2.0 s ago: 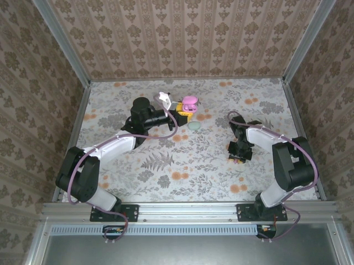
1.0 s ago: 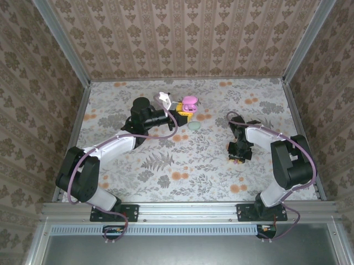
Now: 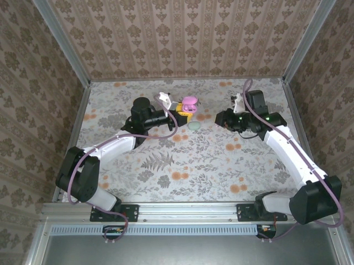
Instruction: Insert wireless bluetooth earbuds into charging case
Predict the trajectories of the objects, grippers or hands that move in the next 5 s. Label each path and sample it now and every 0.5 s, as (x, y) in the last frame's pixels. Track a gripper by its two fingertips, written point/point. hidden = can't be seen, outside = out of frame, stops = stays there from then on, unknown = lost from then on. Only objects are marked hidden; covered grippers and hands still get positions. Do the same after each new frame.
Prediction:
pink earbud: (218, 125) (207, 119) (196, 113) stops
robot's right gripper: (214, 119)/(217, 121) (203, 108)/(206, 109) (196, 107)/(199, 108) (195, 107)/(198, 107) (195, 107)/(198, 107) (195, 105)/(197, 105) (194, 105)/(197, 106) (194, 106)/(196, 107) (193, 107)/(197, 107) (194, 106)/(198, 107) (197, 104)/(202, 105)

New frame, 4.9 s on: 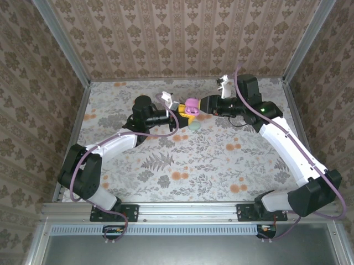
robot's left gripper: (193, 111)/(195, 116) (193, 111)/(195, 116) (193, 111)/(195, 116) (193, 110)/(195, 116) (194, 111)/(195, 116) (194, 111)/(195, 116) (194, 110)/(195, 116) (194, 108)/(195, 113) (194, 105)/(195, 111) (193, 104)/(196, 113) (182, 113)/(188, 123)
robot's right gripper: (198, 104)/(202, 105) (195, 107)/(200, 108) (197, 104)/(204, 106) (202, 91)/(208, 96) (195, 90)/(202, 97) (193, 94)/(199, 100) (192, 99)/(198, 104) (193, 105)/(198, 110) (192, 102)/(195, 108) (193, 103)/(194, 106) (199, 113)/(201, 116)

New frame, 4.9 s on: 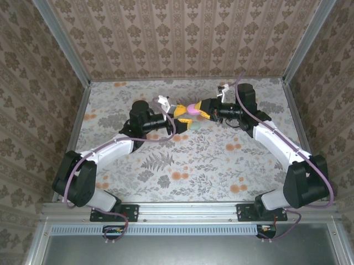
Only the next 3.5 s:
pink charging case: (194, 109) (193, 124) (193, 138) (193, 142) stops
robot's left gripper: (188, 110)/(193, 121) (173, 106)/(181, 114) (167, 104)/(177, 111) (165, 103)/(176, 110) (145, 105)/(164, 110) (108, 120)/(128, 118) (106, 126)/(125, 125) (107, 127)/(126, 126)
robot's right gripper: (196, 106)/(198, 109) (194, 132)/(197, 135) (192, 139)/(196, 141) (193, 140)/(200, 144) (217, 117)/(234, 120) (239, 126)/(258, 126) (236, 125)/(255, 125) (236, 123)/(255, 122)

